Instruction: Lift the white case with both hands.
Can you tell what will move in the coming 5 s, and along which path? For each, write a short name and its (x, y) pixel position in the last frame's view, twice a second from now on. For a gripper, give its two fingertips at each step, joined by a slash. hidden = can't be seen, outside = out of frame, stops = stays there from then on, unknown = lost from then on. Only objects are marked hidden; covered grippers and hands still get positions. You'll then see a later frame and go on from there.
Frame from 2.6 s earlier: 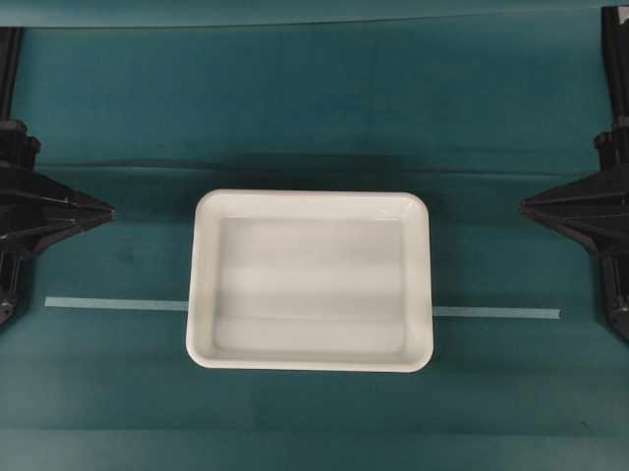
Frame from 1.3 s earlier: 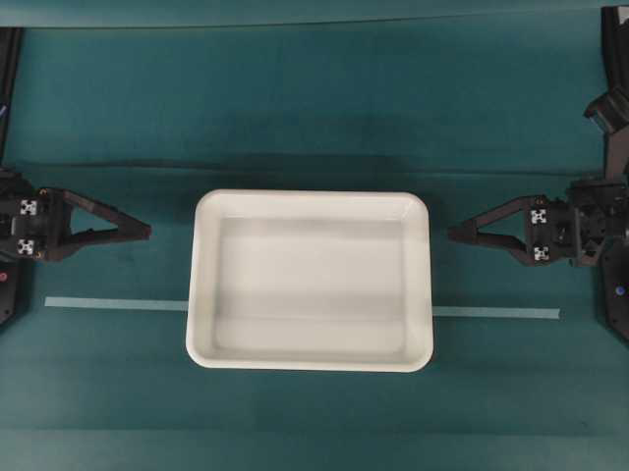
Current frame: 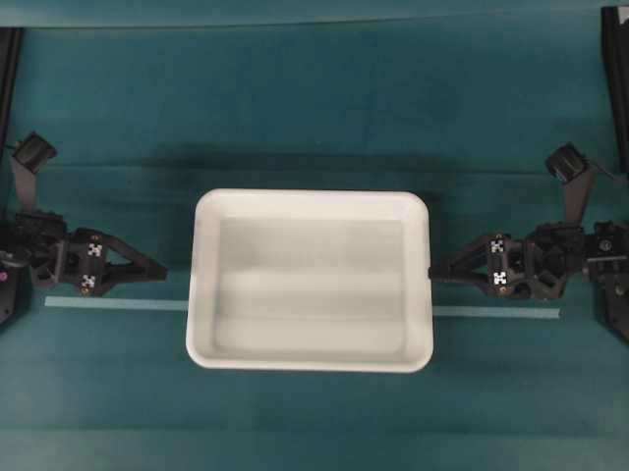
white rectangular case: (311, 281) (311, 281) (311, 281) (311, 281) (311, 281) (311, 281) (311, 282) (313, 280) (318, 269) (323, 253) (331, 236)
robot's left gripper: (158, 265)/(172, 272) (158, 258)/(177, 263) (183, 262)/(206, 268) (195, 264)/(219, 270) (193, 268)/(216, 274) (202, 269)/(208, 271) (202, 271)/(205, 272) (206, 267)/(210, 267) (202, 255)/(205, 255) (193, 237)/(195, 235) (194, 228)/(196, 226)
robot's right gripper: (428, 270)/(447, 273) (431, 267)/(453, 273) (414, 263)/(436, 271) (407, 263)/(429, 272) (406, 260)/(427, 271) (417, 272)/(422, 274) (415, 274)/(420, 276) (422, 276)/(427, 279) (436, 267)/(441, 270) (453, 248)/(458, 252) (472, 224)/(477, 228)

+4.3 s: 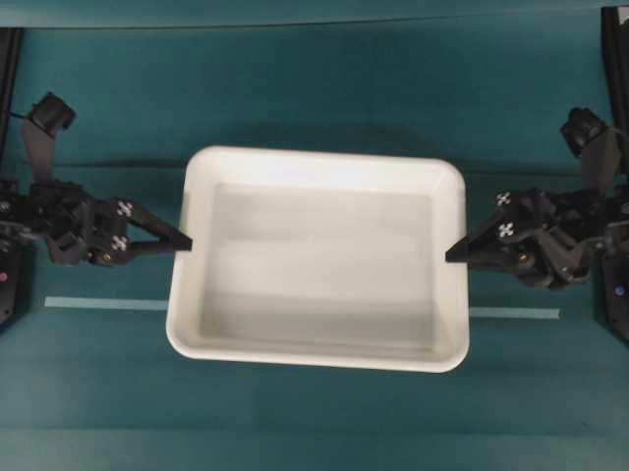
white rectangular case: (320, 258) (328, 244) (334, 221) (335, 196) (341, 188) (339, 194) (332, 205) (322, 236) (315, 246) (316, 257) (317, 266)
robot's left gripper: (195, 244)/(198, 243) (195, 236)/(197, 235) (180, 210)/(182, 208) (158, 181)/(159, 178) (159, 175)/(160, 172) (164, 175)/(164, 172) (170, 197)/(172, 195) (183, 231)/(186, 230) (174, 236)/(177, 235) (185, 246)/(188, 245) (191, 257)/(195, 256)
robot's right gripper: (447, 251)/(452, 256) (462, 234)/(467, 238) (493, 209)/(496, 214) (525, 178)/(527, 185) (534, 176)/(536, 183) (534, 175)/(536, 182) (499, 196)/(502, 202) (462, 230)/(468, 234) (443, 242)/(449, 245) (437, 254)/(443, 257) (432, 262)/(439, 264)

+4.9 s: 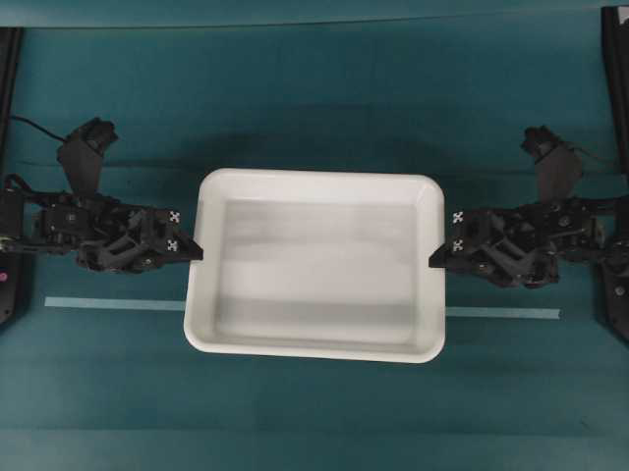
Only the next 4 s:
robot's left gripper: (192, 256)/(195, 255) (186, 263)/(190, 262) (191, 264)/(195, 264) (195, 265)/(199, 264) (170, 274)/(217, 270) (180, 265)/(221, 270) (170, 232)/(196, 249) (154, 217)/(163, 250) (139, 198)/(132, 263)
robot's right gripper: (434, 260)/(441, 262) (425, 266)/(432, 268) (425, 269)/(432, 271) (423, 269)/(434, 272) (413, 265)/(452, 276) (418, 263)/(456, 271) (440, 245)/(465, 238) (478, 237)/(484, 198) (511, 257)/(507, 185)

